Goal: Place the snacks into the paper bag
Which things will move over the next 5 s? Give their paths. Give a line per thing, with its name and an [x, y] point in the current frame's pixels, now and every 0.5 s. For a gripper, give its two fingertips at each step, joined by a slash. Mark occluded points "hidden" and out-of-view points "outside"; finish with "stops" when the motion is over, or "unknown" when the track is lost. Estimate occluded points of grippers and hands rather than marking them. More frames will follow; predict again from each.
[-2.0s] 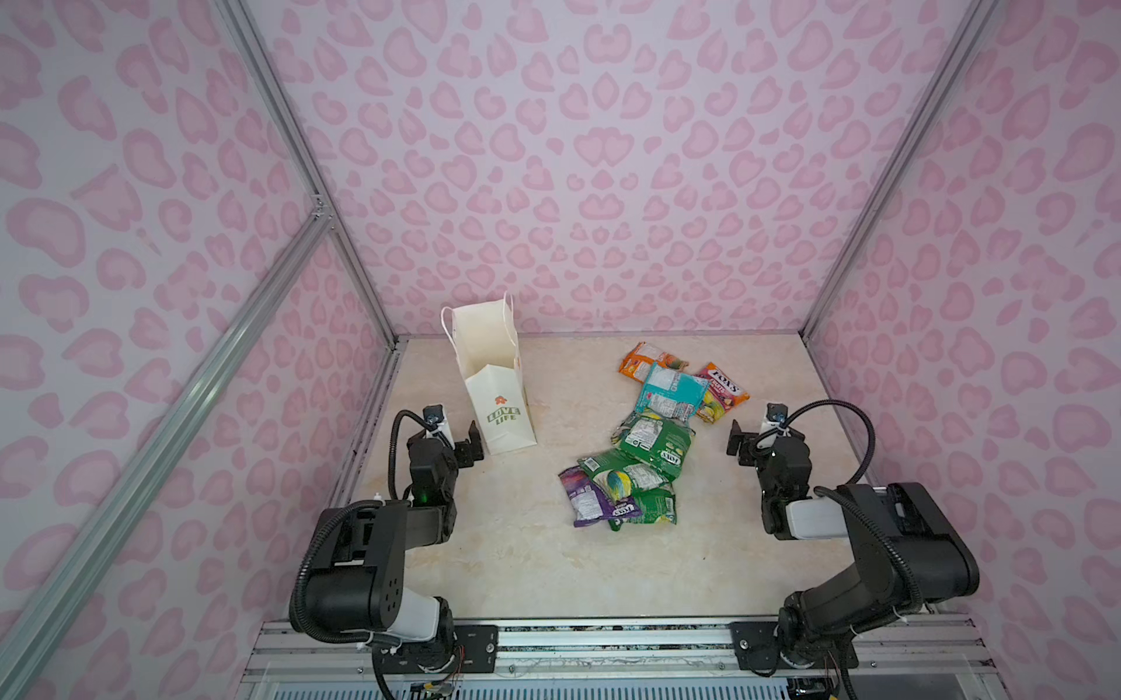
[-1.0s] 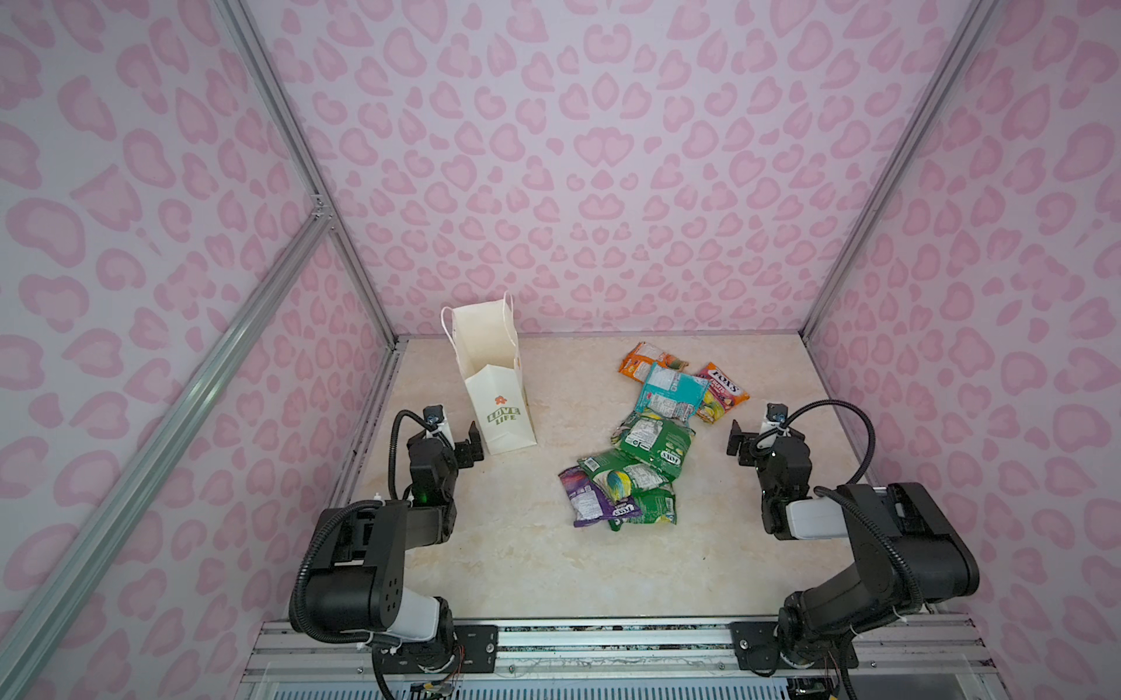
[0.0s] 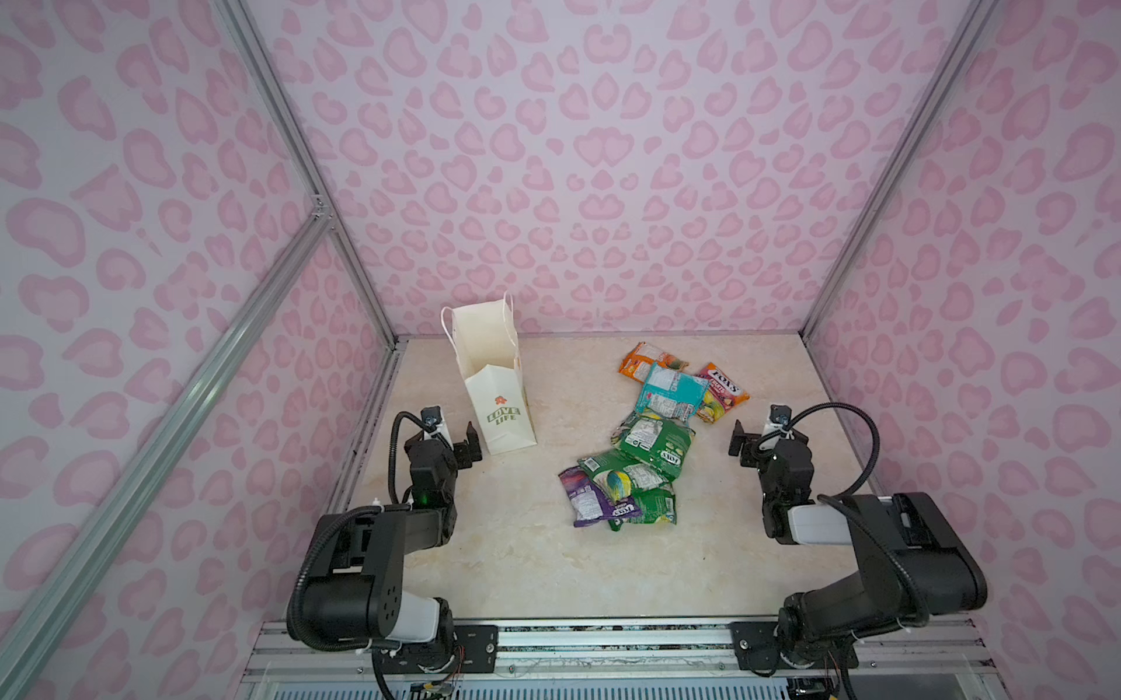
white paper bag: [492, 376] [492, 376] [492, 376] [490, 384] [488, 391] [488, 403] [494, 427] stops
robot's left gripper: [428, 430]/[471, 425] [398, 420]/[436, 388] [440, 392]/[485, 371] [441, 369]/[474, 356] [458, 365]/[459, 364] [458, 387]/[460, 387] [459, 424]/[461, 424] stops
robot's right gripper: [737, 422]/[783, 426] [783, 382]/[827, 407] [789, 391]/[821, 421] [767, 396]/[800, 422] [763, 404]/[796, 429] [733, 416]/[769, 437] [704, 432]/[742, 447] [680, 453]/[710, 469] [664, 442]/[684, 458] [660, 439]/[670, 449] [677, 434]/[681, 437]

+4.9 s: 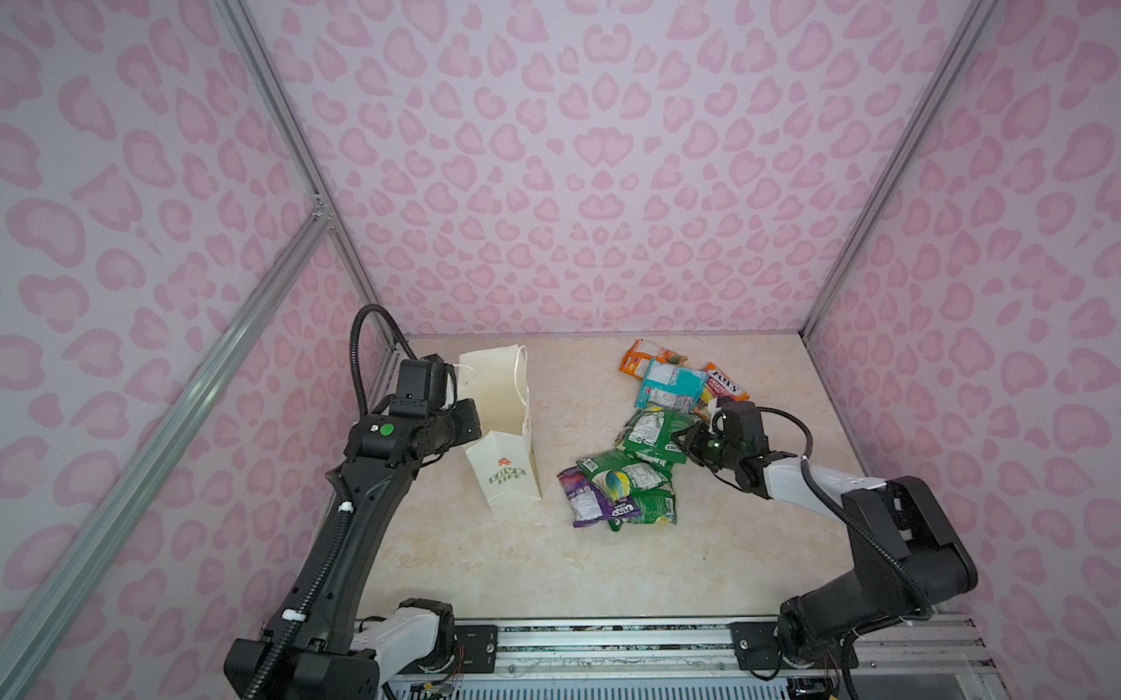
large green snack packet: [659, 432] [667, 439] [667, 443] [667, 444] [667, 444] [663, 444] [659, 441] [660, 429] [658, 394] [635, 348] [561, 309]
robot's right gripper: [672, 436]/[677, 440] [683, 439]/[694, 446] [684, 433]/[714, 450] [686, 422]/[711, 441] [671, 413]/[692, 428] [656, 411]/[678, 424] [655, 418]/[667, 424] [662, 398]/[666, 400] [663, 366]/[668, 367] [638, 310]/[644, 310] [560, 270]/[567, 270]

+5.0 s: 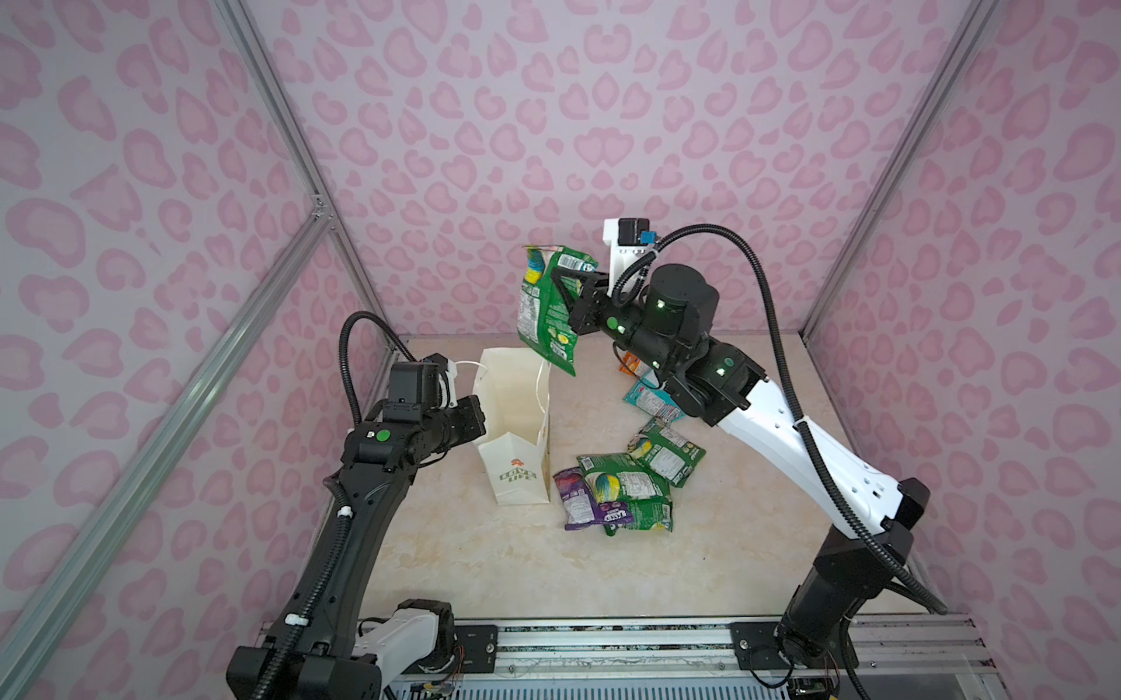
large green snack packet: [555, 306] [524, 345] [518, 385] [514, 410] [509, 434] stops
robot's right gripper: [554, 272]/[560, 271] [517, 312]/[524, 311] [509, 348]/[516, 347] [506, 365]/[513, 365] [497, 365]/[520, 363] [504, 343]/[548, 332] [614, 370]/[658, 362] [697, 436]/[730, 452] [692, 448]/[716, 471] [676, 455]/[691, 481] [667, 442]/[669, 465]

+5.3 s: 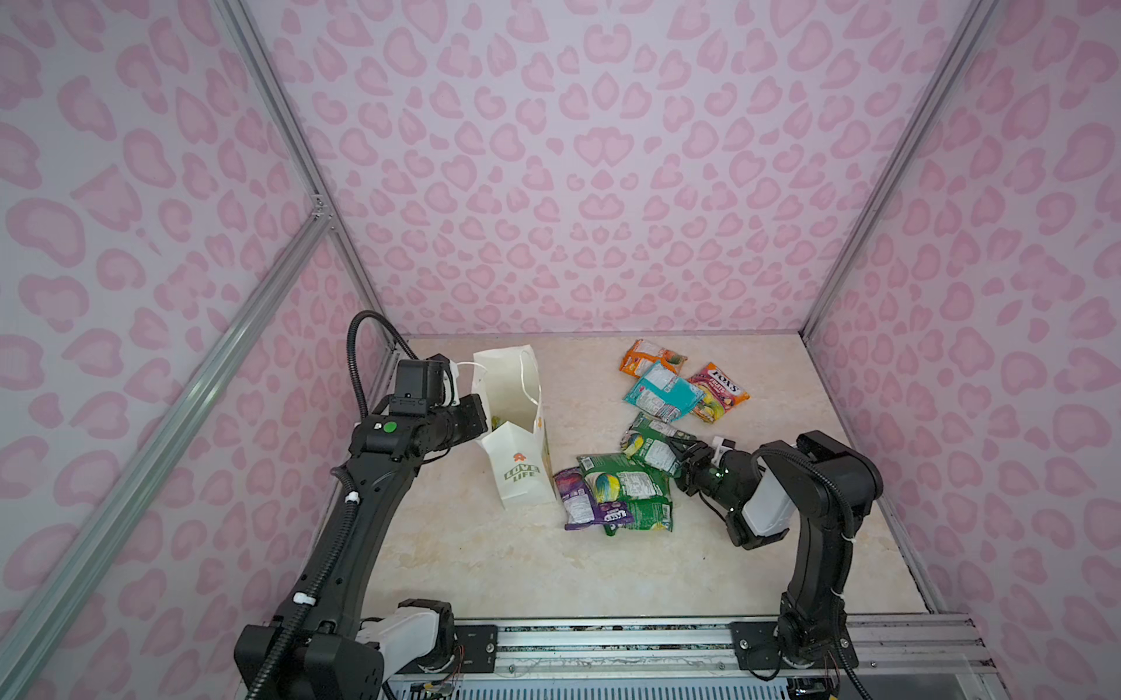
green and white snack packet: [659, 448] [657, 441] [658, 439] [672, 431] [696, 409] [685, 369] [607, 328] [528, 322] [509, 344] [518, 364] [522, 380]
robot's right gripper: [669, 440]/[668, 458] [672, 436]/[670, 448] [673, 436]/[672, 441] [680, 429]/[680, 434] [704, 408]/[707, 412] [694, 369]/[699, 371] [612, 328]/[618, 328] [519, 315]/[526, 314] [508, 345]/[515, 343] [517, 369]/[524, 368] [512, 378]/[526, 376]

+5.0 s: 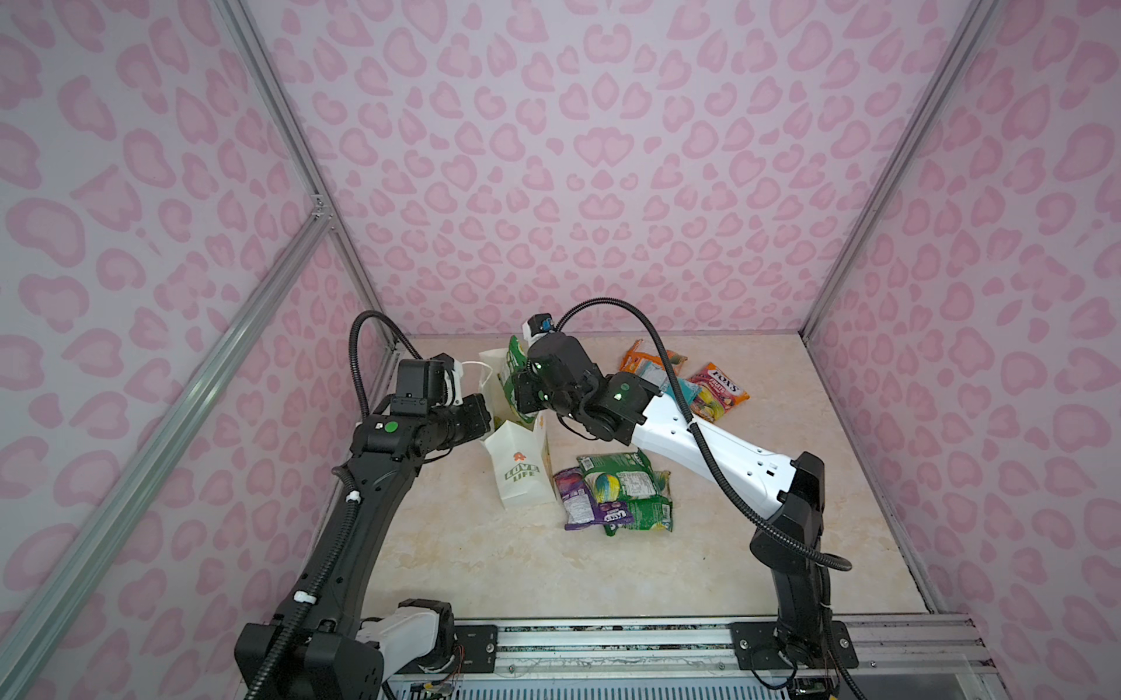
green and white snack packet: [522, 380] [517, 429] stops
green and yellow snack packet: [620, 478] [620, 478] [620, 478] [620, 478] [620, 478] [620, 477] [621, 475] [623, 470] [624, 465] [629, 454] [643, 443]
robot's right gripper: [512, 378]/[526, 376] [503, 371]/[532, 364] [564, 375]/[606, 363] [650, 438]/[689, 437] [642, 471]/[673, 472] [646, 475]/[664, 476] [655, 476]/[663, 477] [653, 474]/[655, 474] [652, 458]/[654, 458] [649, 443]/[650, 443] [649, 430]/[650, 431]

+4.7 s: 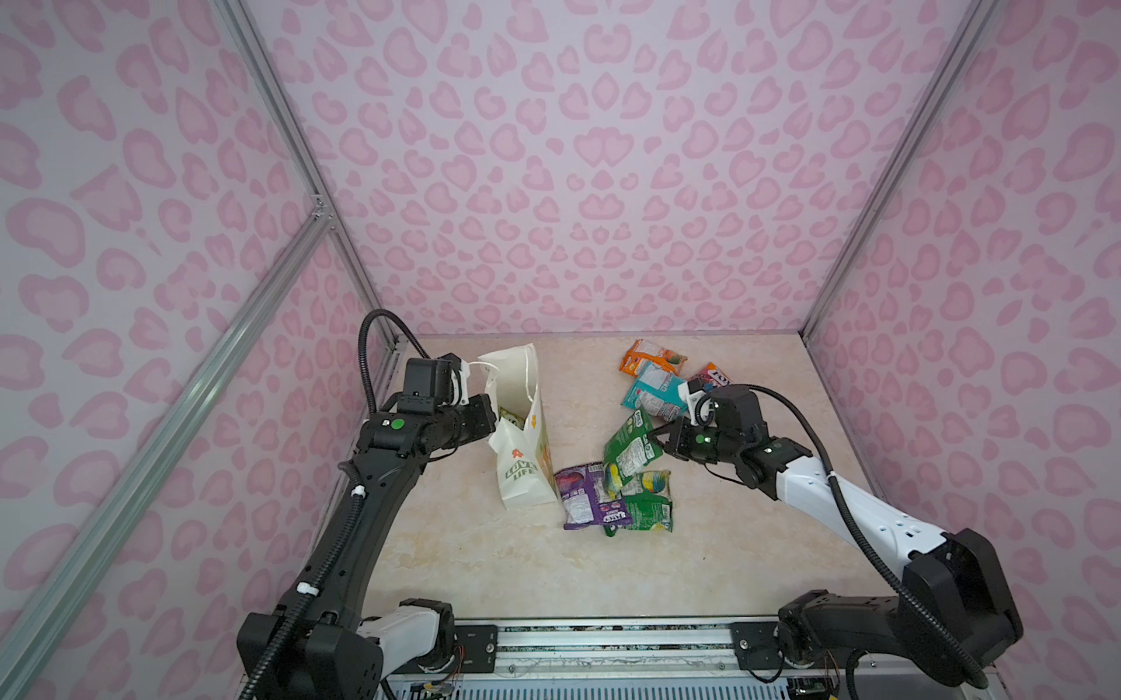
green and yellow snack packet: [632, 448] [650, 439] [645, 423] [625, 378] [582, 319] [519, 298] [501, 345] [509, 360] [517, 378] [516, 394] [515, 406]
robot's right gripper: [648, 435]/[649, 436] [648, 425]/[649, 426] [644, 399]/[645, 399] [628, 349]/[629, 349] [586, 284]/[587, 285] [516, 260]/[516, 261] [499, 321]/[500, 321] [514, 334]/[515, 335] [507, 339]/[508, 340] [500, 345]/[501, 345] [498, 359]/[502, 360]

